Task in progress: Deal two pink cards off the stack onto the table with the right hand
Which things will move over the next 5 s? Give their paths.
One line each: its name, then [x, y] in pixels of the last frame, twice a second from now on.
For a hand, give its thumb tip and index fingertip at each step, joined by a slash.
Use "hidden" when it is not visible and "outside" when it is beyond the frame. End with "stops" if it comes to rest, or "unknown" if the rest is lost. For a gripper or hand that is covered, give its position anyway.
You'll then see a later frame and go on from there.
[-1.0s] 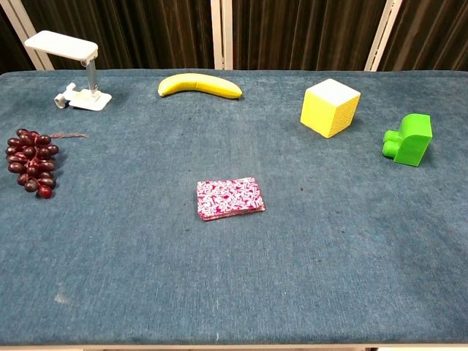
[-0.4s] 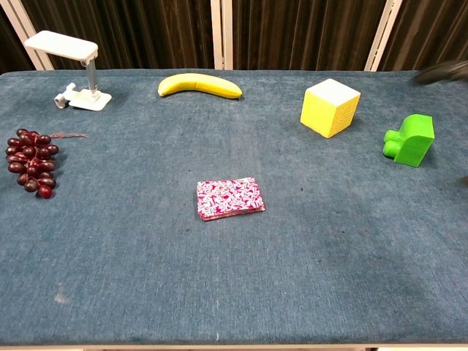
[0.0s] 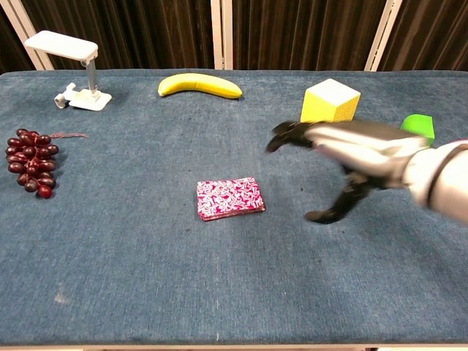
pink patterned card: [230, 196] [230, 196] [230, 196] [230, 196] [230, 193] [240, 171] [262, 147] [264, 151] stops
right hand: [307, 216]/[268, 150] [244, 226]/[220, 174] [235, 216]/[217, 176] [234, 216]/[219, 180] [234, 211]/[220, 176] [244, 189]/[231, 155] [264, 162]/[254, 131] [266, 166]/[248, 130] [259, 198]/[234, 161] [246, 217]/[221, 181] [242, 215]/[221, 183]

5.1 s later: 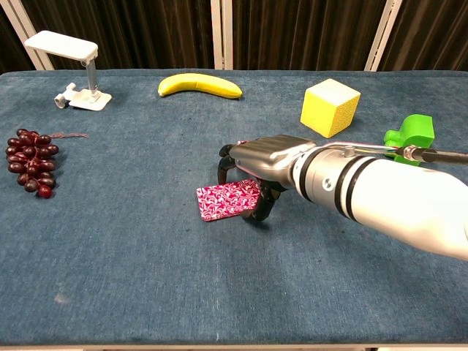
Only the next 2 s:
pink patterned card: [230, 200] [233, 191] [268, 171] [352, 181] [352, 196]
right hand: [242, 214]/[222, 184] [244, 207]/[224, 176] [282, 187]/[260, 154] [373, 190]/[348, 154] [414, 172]/[382, 113]

